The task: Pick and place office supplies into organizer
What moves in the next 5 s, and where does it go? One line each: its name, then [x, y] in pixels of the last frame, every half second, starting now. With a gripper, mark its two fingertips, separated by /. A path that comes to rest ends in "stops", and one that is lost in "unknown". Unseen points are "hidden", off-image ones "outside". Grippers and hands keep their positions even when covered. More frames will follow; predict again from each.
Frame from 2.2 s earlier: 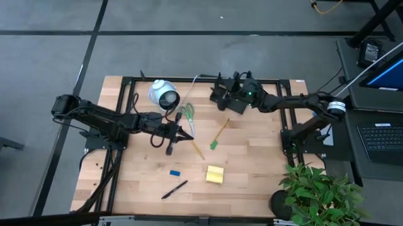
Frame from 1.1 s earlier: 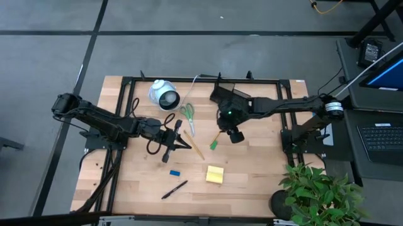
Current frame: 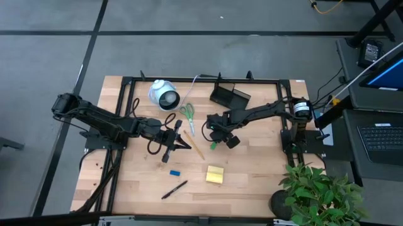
yellow pencil: [220, 132] [220, 132] [220, 132] [219, 131] [218, 129] hidden [219, 94] [222, 86] [224, 79] stops
robot's right gripper: [221, 138]/[217, 132] [221, 137]/[218, 134] [220, 135]/[219, 134] [219, 135]/[219, 134] [216, 133]/[216, 132] [212, 119]/[212, 117] [211, 95]/[211, 93] [220, 79]/[221, 77] [224, 73]/[225, 71] [221, 73]/[222, 72] [221, 75]/[222, 74]

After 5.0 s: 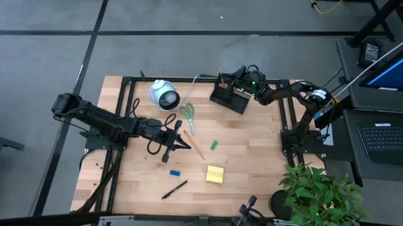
robot's left gripper: [191, 148]/[191, 148] [191, 148]/[191, 148] [191, 148]/[191, 148] [192, 145]/[192, 145] [193, 142]/[193, 143] [192, 143]/[192, 144] [186, 147]/[186, 147] [173, 155]/[173, 155] [168, 167]/[168, 167] [160, 178]/[160, 178] [152, 168]/[152, 168]
robot's right gripper: [221, 75]/[222, 74] [221, 76]/[222, 75] [220, 77]/[222, 74] [222, 72]/[224, 69] [213, 79]/[215, 74] [205, 100]/[205, 99] [208, 119]/[208, 119] [208, 122]/[208, 122] [206, 121]/[206, 120] stops

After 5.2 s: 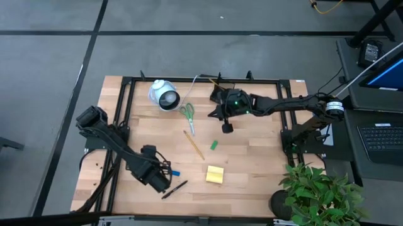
robot's left gripper: [150, 163]/[152, 163] [150, 159]/[155, 160] [145, 161]/[151, 161] [141, 157]/[147, 157] [143, 157]/[149, 157] [141, 155]/[148, 154] [141, 157]/[148, 156] [140, 157]/[147, 156] [142, 157]/[147, 156] stops

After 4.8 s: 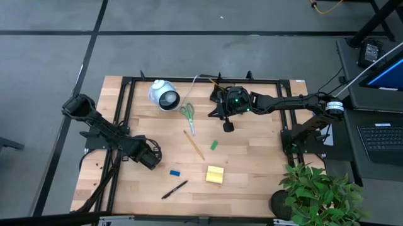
robot's left gripper: [144, 156]/[146, 156] [150, 151]/[152, 151] [163, 138]/[165, 139] [177, 128]/[178, 130] [191, 114]/[192, 117] [203, 106]/[204, 109] [214, 94]/[215, 96] [219, 91]/[220, 93] [216, 90]/[218, 93] [219, 90]/[220, 92] [220, 90]/[222, 92]
robot's right gripper: [208, 116]/[208, 115] [208, 116]/[208, 115] [210, 118]/[210, 117] [212, 119]/[212, 119] [222, 113]/[222, 113] [224, 110]/[224, 110] stops

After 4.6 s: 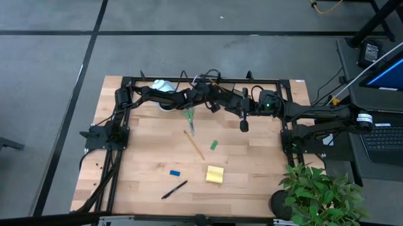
robot's left gripper: [220, 90]/[221, 93] [222, 90]/[223, 92] [222, 90]/[223, 92] [222, 89]/[223, 93] [224, 91]/[226, 95] [223, 106]/[222, 109] [212, 123]/[212, 123] [203, 115]/[203, 116] [199, 100]/[198, 105] [199, 97]/[198, 102] [196, 100]/[193, 104]

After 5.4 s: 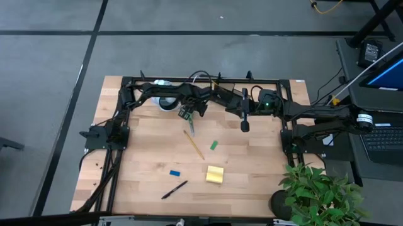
green-handled scissors: [190, 118] [190, 118] [193, 118] [197, 119] [201, 114] [212, 100] [215, 98] [213, 102] [211, 106] [212, 109] [212, 109]
robot's left gripper: [194, 104]/[191, 108] [193, 106]/[191, 110] [191, 109]/[189, 111] [191, 110]/[190, 110] [195, 103]/[195, 103] [204, 91]/[204, 92] [205, 94]/[205, 94] [202, 98]/[202, 98] [200, 102]/[200, 102] stops
robot's right gripper: [225, 110]/[225, 109] [225, 110]/[225, 109] [225, 110]/[225, 109] [225, 110]/[225, 109] [225, 110]/[225, 109] [224, 115]/[224, 114] [220, 119]/[220, 118] [209, 120]/[208, 116] [203, 121]/[201, 116] [200, 118]/[198, 113] [199, 114]/[199, 112]

